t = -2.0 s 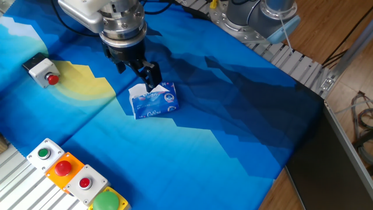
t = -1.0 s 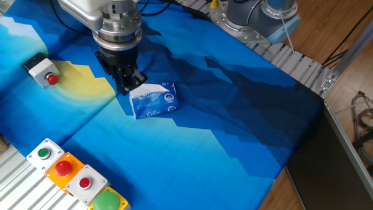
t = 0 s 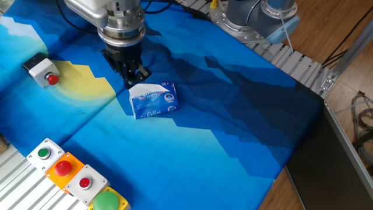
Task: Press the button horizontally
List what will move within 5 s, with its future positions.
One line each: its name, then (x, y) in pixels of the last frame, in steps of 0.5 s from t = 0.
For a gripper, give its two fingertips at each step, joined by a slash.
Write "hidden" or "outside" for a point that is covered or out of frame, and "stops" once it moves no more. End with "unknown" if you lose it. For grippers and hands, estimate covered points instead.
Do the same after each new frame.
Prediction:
gripper: (130, 85)/(130, 85) (134, 85)/(133, 85) (134, 85)/(134, 85) (138, 83)/(138, 83) (138, 80)/(138, 80) (115, 76)/(115, 76) (94, 72)/(94, 72) (84, 72)/(84, 71) (84, 73)/(83, 73) (83, 74)/(83, 74) (77, 77)/(77, 77)

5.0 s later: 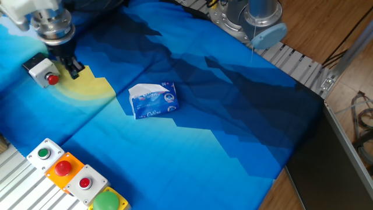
gripper: (77, 77)/(77, 77) (67, 80)/(67, 80) (64, 81)/(63, 81) (63, 83)/(63, 82) (62, 83)/(62, 83) (62, 83)/(62, 83) (61, 83)/(61, 83) (60, 83)/(60, 82) (58, 81)/(58, 81) (53, 79)/(53, 79) (50, 76)/(50, 76)

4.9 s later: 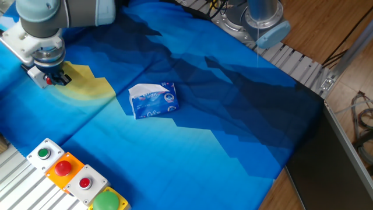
gripper: (49, 76)/(49, 76) (67, 83)/(67, 82) (78, 85)/(78, 85) (77, 81)/(77, 80) (66, 74)/(66, 73) (64, 73)/(64, 73) (62, 75)/(62, 75) (67, 79)/(67, 78) (92, 86)/(92, 86) (98, 92)/(98, 92) (101, 95)/(100, 95)

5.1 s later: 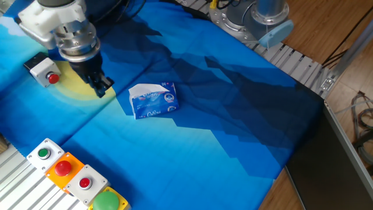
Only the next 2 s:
gripper: (101, 95)/(101, 95) (120, 96)/(120, 95) (131, 105)/(130, 105) (134, 110)/(134, 110) (133, 110)/(133, 110)

